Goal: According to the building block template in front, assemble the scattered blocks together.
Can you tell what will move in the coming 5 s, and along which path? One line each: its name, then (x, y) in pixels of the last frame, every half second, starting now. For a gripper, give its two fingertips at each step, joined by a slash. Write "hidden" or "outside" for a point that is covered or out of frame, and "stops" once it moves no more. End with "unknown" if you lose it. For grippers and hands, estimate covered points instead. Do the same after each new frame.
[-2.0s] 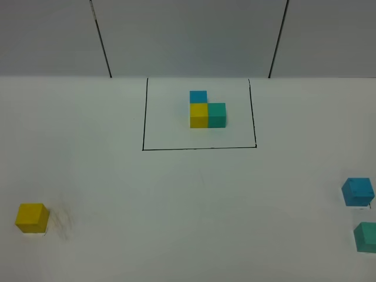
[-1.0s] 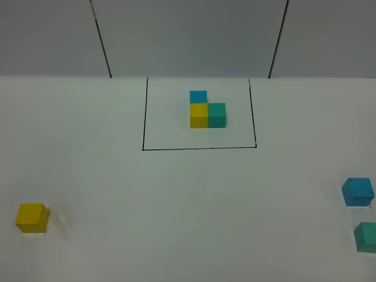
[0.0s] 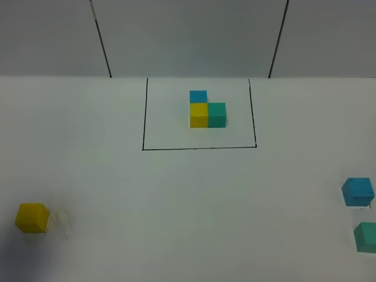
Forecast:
yellow cube: (32, 218) (32, 218) (32, 218) (32, 218) (32, 218) (32, 218) (32, 208) (106, 161) (169, 179) (184, 196) (183, 204)
left gripper: outside outside (28, 208)/(0, 209) (45, 218)/(0, 218) (52, 221)/(2, 223) (47, 221)/(11, 222) (43, 213)/(10, 208) (111, 171)/(94, 153) (170, 190)/(167, 169) (184, 208)/(184, 187) (183, 216)/(183, 195)

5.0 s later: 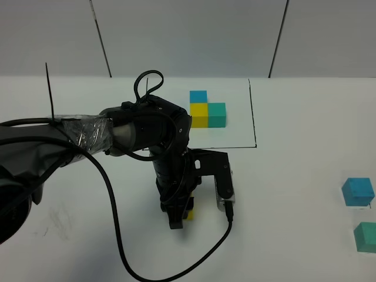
left gripper: (183, 217)/(183, 196) (182, 217)/(183, 190) (172, 206)/(175, 171) (144, 158)/(152, 140) outside outside outside outside outside outside outside

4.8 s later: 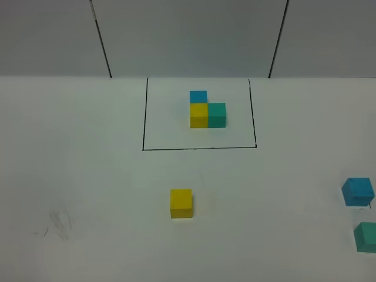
green cube: (370, 237) (370, 237) (370, 237) (370, 237) (370, 237) (370, 237) (370, 237) (370, 237) (365, 238) (326, 208) (286, 201)
right gripper: outside outside outside outside (369, 234)/(375, 231) (360, 238)/(375, 235) (350, 243)/(375, 240) (349, 246)/(375, 243) (358, 244)/(375, 241) (319, 218)/(337, 199) (281, 213)/(292, 192)

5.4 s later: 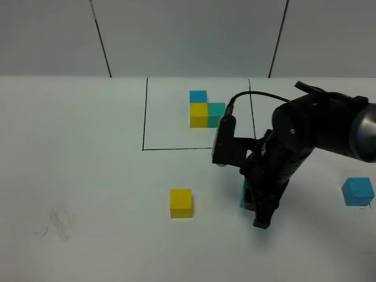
green cube: (254, 194) (222, 194) (213, 194) (209, 199) (202, 197) (201, 198) (200, 200) (200, 201) (201, 202) stops
right gripper: (251, 208)/(255, 186) (221, 207)/(221, 185) (213, 207)/(213, 185) (208, 210)/(208, 189) (202, 208)/(201, 187) (201, 210)/(200, 189) (200, 212)/(199, 191) (200, 214)/(199, 192) (202, 217)/(202, 190) (218, 214)/(231, 179) (267, 187)/(326, 156)

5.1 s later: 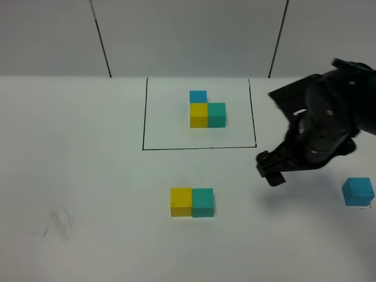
blue cube: (358, 192) (358, 192) (358, 192) (358, 192) (358, 192) (358, 192) (358, 192) (352, 183) (293, 157) (235, 149) (196, 160)
right gripper: (275, 183)/(341, 152) (335, 180)/(375, 175) (342, 187)/(375, 181) (340, 193)/(375, 187) (339, 198)/(375, 191) (342, 197)/(375, 192) (344, 202)/(375, 197) (343, 193)/(369, 188) (283, 165)/(309, 162) (222, 156)/(250, 155) (181, 167)/(210, 166)

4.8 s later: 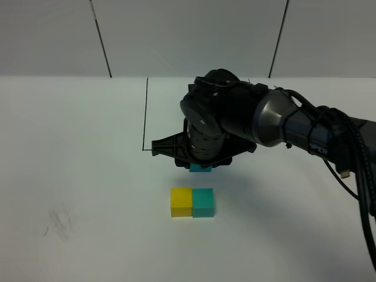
blue cube: (200, 159) (190, 162) (183, 166) (185, 172) (184, 177) (183, 182) (183, 183) stops
right gripper: (185, 166)/(215, 165) (176, 170)/(203, 168) (170, 173)/(197, 173) (171, 179)/(198, 178) (170, 185)/(197, 183) (169, 190)/(197, 188) (169, 192)/(196, 189) (169, 192)/(196, 189) (168, 192)/(198, 189) (162, 189)/(204, 185) (153, 185)/(211, 177)

